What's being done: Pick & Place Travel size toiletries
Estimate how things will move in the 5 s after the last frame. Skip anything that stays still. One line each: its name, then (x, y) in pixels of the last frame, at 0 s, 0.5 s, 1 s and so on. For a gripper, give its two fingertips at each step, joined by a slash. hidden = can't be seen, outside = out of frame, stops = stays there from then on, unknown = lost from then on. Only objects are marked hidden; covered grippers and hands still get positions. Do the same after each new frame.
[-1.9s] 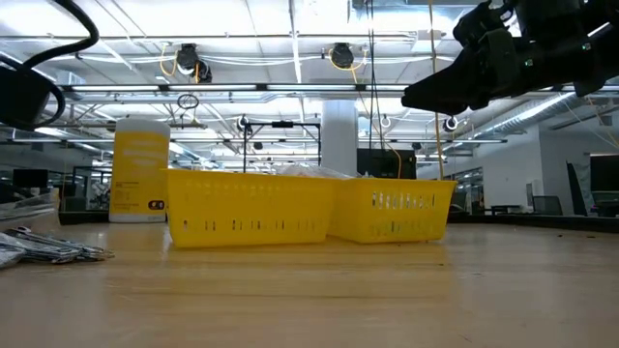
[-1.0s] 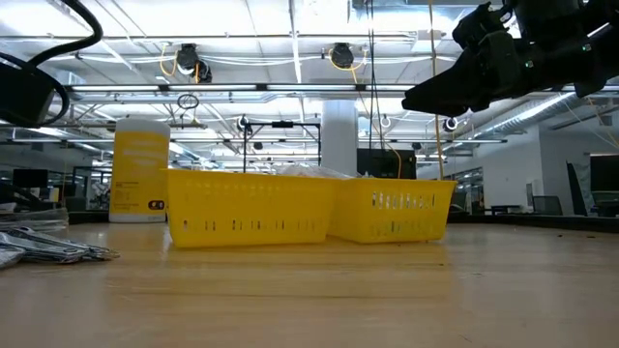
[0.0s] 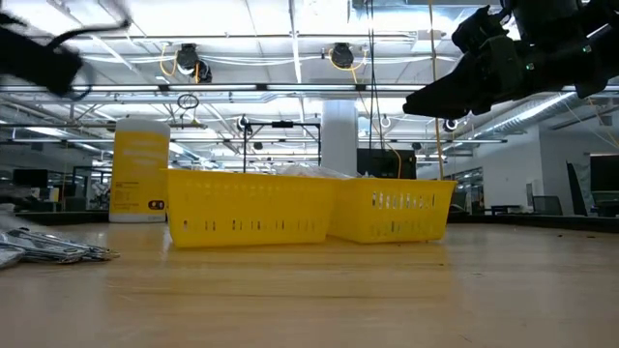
clear packet with yellow toiletry: (27, 230) (29, 234) (44, 239) stops
robot's left gripper: outside outside outside outside (57, 144)/(58, 144) (253, 143)/(253, 143) (241, 211)/(242, 209) (244, 202)/(246, 198) (175, 100)/(175, 93) (20, 181)/(14, 181) (15, 225)/(6, 225)

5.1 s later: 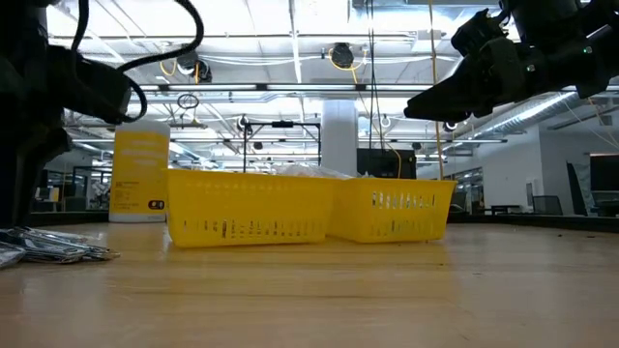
clear packet with yellow toiletry: (44, 239) (47, 237) (52, 224) (127, 131) (212, 123) hidden hidden hidden hidden hidden hidden
robot's left gripper: (16, 229)/(4, 230) (28, 254)/(6, 257) (13, 255)/(8, 256) (125, 116)/(122, 113) (219, 130)/(220, 127) (241, 168)/(242, 162) (190, 165)/(190, 144) (127, 154)/(107, 137) (97, 207)/(78, 204) (71, 247)/(51, 251) (24, 262)/(5, 270)

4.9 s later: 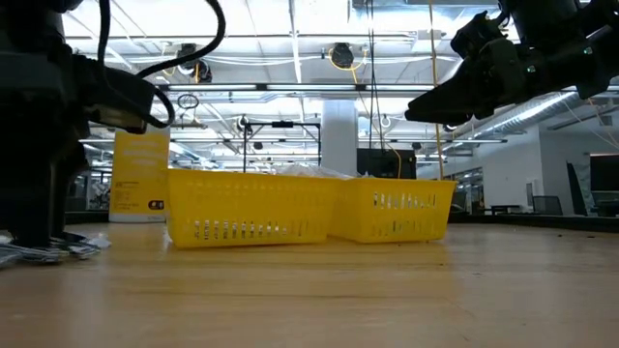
slim wrapped toiletry packet: (54, 245) (56, 245) (58, 246) (86, 242) (112, 160) hidden hidden hidden hidden hidden hidden
shiny wrapped toiletry packet: (27, 253) (20, 253) (12, 253) (11, 253) (14, 254) stops
robot's left gripper: (27, 262)/(11, 268) (54, 259)/(14, 269) (80, 255)/(44, 265) (57, 261)/(52, 262) (39, 179)/(33, 176) (200, 103)/(201, 99) (230, 188)/(232, 187) (242, 202)/(246, 199) (228, 172)/(235, 157) (140, 79)/(116, 39) (33, 203)/outside

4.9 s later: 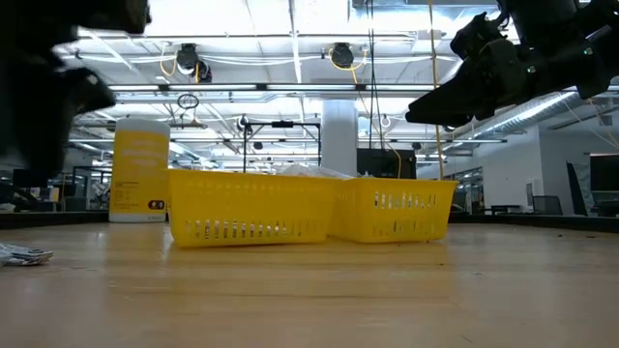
shiny wrapped toiletry packet: (16, 255) (12, 250) (31, 244) (35, 241) (39, 240) (41, 239) (68, 226) (138, 194) (208, 162) (250, 143) hidden
clear packet with white toiletry: (0, 255) (0, 253) (2, 246) (14, 243) (24, 247) (29, 249) stops
robot's left gripper: (62, 175)/(15, 157) outside (0, 243)/outside (40, 241)/(14, 247) (56, 239)/(35, 245) (53, 242)/(51, 242) (77, 223)/(76, 223) (135, 143)/(135, 143) (265, 56)/(265, 56) (267, 174)/(267, 174) (256, 182)/(259, 180)

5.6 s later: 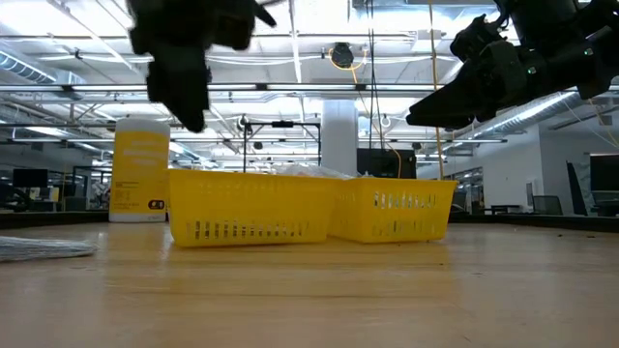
clear packet with white toiletry: (31, 249) (30, 249) (29, 249) (18, 248) (14, 247) (14, 247) (18, 249) (23, 250) (26, 251) stops
robot's left gripper: (207, 136)/(212, 118) (117, 135)/(114, 110) (22, 261)/(11, 264) (57, 237)/(60, 233) outside/(27, 224) outside outside outside outside outside (24, 231)/(36, 228)

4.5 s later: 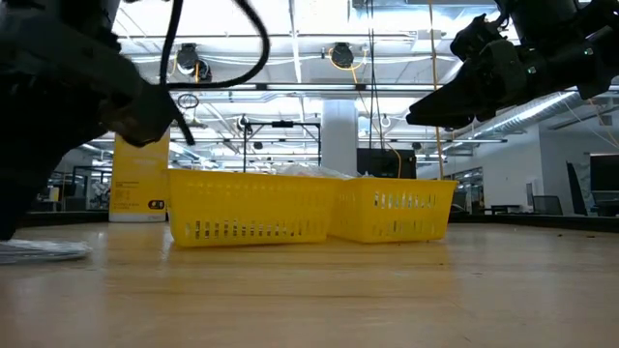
clear packet with white toiletry: (29, 251) (29, 251) (29, 251) (29, 253) (29, 249) (141, 167) (238, 115) (244, 149) hidden hidden hidden
robot's left gripper: outside (24, 231)/(36, 228) (6, 257)/(3, 258) outside outside (133, 167)/(130, 164) (230, 136)/(231, 135) (230, 166)/(233, 163) (228, 168)/(236, 162) (103, 134)/(106, 125) outside

